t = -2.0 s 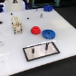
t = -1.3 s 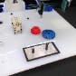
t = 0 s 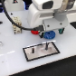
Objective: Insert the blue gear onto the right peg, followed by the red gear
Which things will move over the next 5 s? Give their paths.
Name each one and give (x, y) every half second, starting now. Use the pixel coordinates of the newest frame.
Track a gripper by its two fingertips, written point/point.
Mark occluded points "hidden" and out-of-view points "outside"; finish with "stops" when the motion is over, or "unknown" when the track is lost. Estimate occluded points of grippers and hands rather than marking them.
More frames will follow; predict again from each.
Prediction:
blue gear: (49, 34) (49, 34) (49, 34) (49, 33) (51, 31) (53, 29) (51, 33) (50, 40) (48, 43) (48, 43) (48, 42)
robot gripper with green pads: (42, 38)/(61, 34) (41, 37)/(59, 34) (41, 37)/(57, 33) (41, 35)/(57, 32) (43, 33)/(58, 30) (44, 31)/(60, 28) (42, 35)/(58, 32) (40, 42)/(58, 38) (39, 45)/(57, 42) (39, 45)/(57, 42) (39, 44)/(57, 41)

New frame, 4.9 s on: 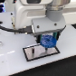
blue gear: (48, 41) (47, 44) (47, 46) (47, 48) (47, 49) stops
robot gripper with green pads: (39, 43)/(57, 40) (38, 45)/(56, 42) (38, 48)/(55, 45) (37, 46)/(57, 43) (35, 40)/(59, 36) (32, 32)/(54, 29) (29, 29)/(49, 25) (28, 29)/(47, 26) (27, 31)/(46, 28) (27, 33)/(46, 30) (28, 34)/(46, 31)

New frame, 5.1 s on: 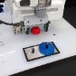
red gear: (36, 30) (37, 30) (39, 26) (41, 25) (44, 26) (48, 29) (49, 35) (50, 41) (50, 41) (49, 41) (48, 42)
robot gripper with green pads: (28, 34)/(46, 31) (32, 33)/(42, 32) (34, 30)/(45, 28) (35, 29)/(47, 27) (38, 30)/(51, 28) (41, 33)/(54, 31) (43, 39)/(56, 37) (44, 46)/(57, 43) (43, 46)/(56, 43) (42, 46)/(55, 43) (41, 46)/(54, 44)

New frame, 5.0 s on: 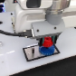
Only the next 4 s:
red gear: (48, 42) (50, 41) (50, 41) (50, 42) (50, 42) (50, 42) (50, 41) (49, 42) (48, 45)
robot gripper with green pads: (41, 46)/(54, 44) (43, 45)/(56, 43) (44, 45)/(57, 43) (43, 46)/(57, 43) (43, 47)/(57, 44) (43, 46)/(56, 44) (43, 45)/(56, 42) (42, 46)/(55, 44) (41, 49)/(54, 46)

